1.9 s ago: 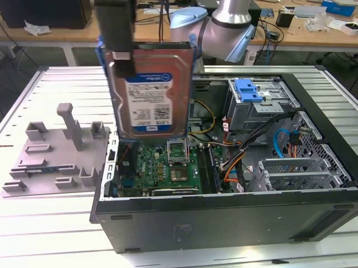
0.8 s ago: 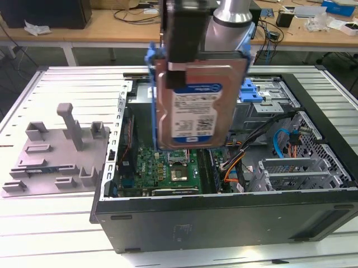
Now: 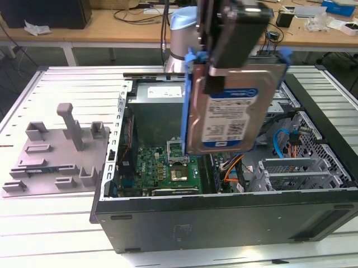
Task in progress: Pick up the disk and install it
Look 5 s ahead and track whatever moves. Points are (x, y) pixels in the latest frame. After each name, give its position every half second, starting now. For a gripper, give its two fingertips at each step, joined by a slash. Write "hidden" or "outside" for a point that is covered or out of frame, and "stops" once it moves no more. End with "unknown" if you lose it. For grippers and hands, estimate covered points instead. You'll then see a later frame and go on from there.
hard disk in blue caddy: (230, 107) (250, 109) (262, 109) (262, 109) (262, 109) (262, 109) (262, 109) (261, 107) stops
gripper: (207, 79)/(212, 92) (231, 81)/(238, 94) (236, 81)/(244, 94) (236, 81)/(244, 94) (236, 81)/(244, 94) (236, 81)/(244, 94) (236, 81)/(244, 94) (236, 80)/(243, 94) (236, 77)/(241, 91) stops

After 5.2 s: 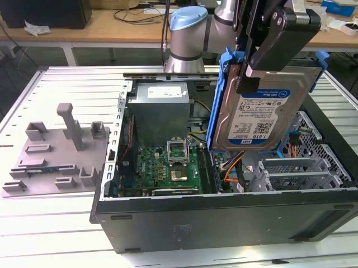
hard disk in blue caddy: (260, 107) (261, 106) (262, 106) (265, 106) (268, 106) (273, 106) (278, 106) (286, 107) (294, 107) (303, 107) (313, 108)
gripper: (236, 77)/(241, 91) (237, 77)/(242, 91) (238, 77)/(244, 91) (240, 77)/(246, 91) (244, 77)/(251, 91) (249, 77)/(256, 91) (256, 77)/(263, 91) (265, 78)/(274, 92) (275, 78)/(284, 92) (284, 78)/(294, 92) (294, 79)/(304, 92)

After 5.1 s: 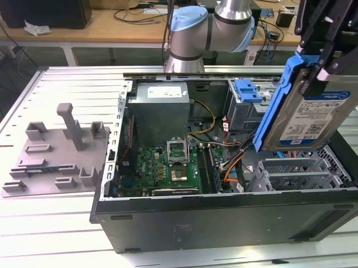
hard disk in blue caddy: (315, 108) (320, 108) (325, 108) (330, 108) (333, 109) (333, 109) (332, 110) (332, 110) stops
gripper: (296, 79)/(307, 92) (312, 79)/(323, 93) (319, 79)/(331, 93) (320, 79)/(332, 93) (320, 79)/(332, 93) (319, 80)/(331, 93) (319, 81)/(331, 95) (318, 82)/(330, 96) stops

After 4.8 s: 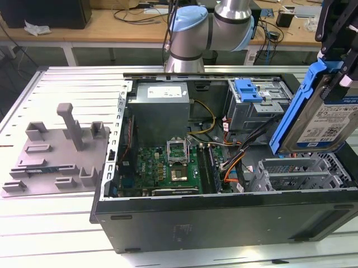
hard disk in blue caddy: (331, 112) (330, 112) (330, 113) (329, 114) (329, 114) (328, 115) (328, 116) (327, 117) (326, 119) (326, 120) (325, 121)
gripper: (317, 83)/(328, 97) (316, 84)/(327, 98) (315, 85)/(326, 98) (315, 86)/(325, 99) (314, 87)/(325, 100) (313, 88)/(324, 102) (313, 89)/(323, 103) (312, 91)/(322, 104) (311, 92)/(321, 106) (310, 94)/(320, 108) (309, 95)/(319, 109)

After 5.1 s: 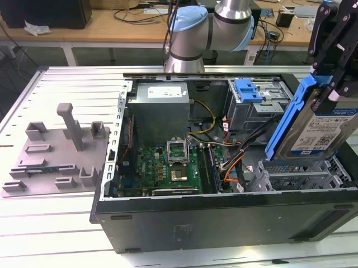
hard disk in blue caddy: (325, 122) (324, 123) (324, 123) (323, 125) (323, 126) (323, 127) (323, 128) (323, 128) (323, 129) stops
gripper: (309, 96)/(319, 109) (309, 97)/(318, 111) (308, 98)/(318, 112) (308, 99)/(318, 113) (308, 100)/(317, 114) (308, 101)/(317, 115) (308, 103)/(318, 117) (308, 103)/(318, 117) (308, 104)/(317, 118) stops

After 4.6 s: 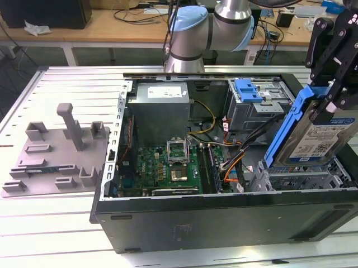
hard disk in blue caddy: (322, 130) (321, 131) (321, 132) (320, 133) (319, 134) (318, 136) (317, 138) (315, 140) (314, 142) (313, 143) (311, 145)
gripper: (307, 106)/(317, 120) (307, 107)/(316, 121) (306, 108)/(316, 122) (306, 109)/(315, 123) (305, 111)/(314, 125) (304, 113)/(313, 127) (303, 115)/(312, 129) (301, 118)/(310, 132) (300, 120)/(309, 134) (299, 122)/(308, 136) (298, 124)/(307, 137)

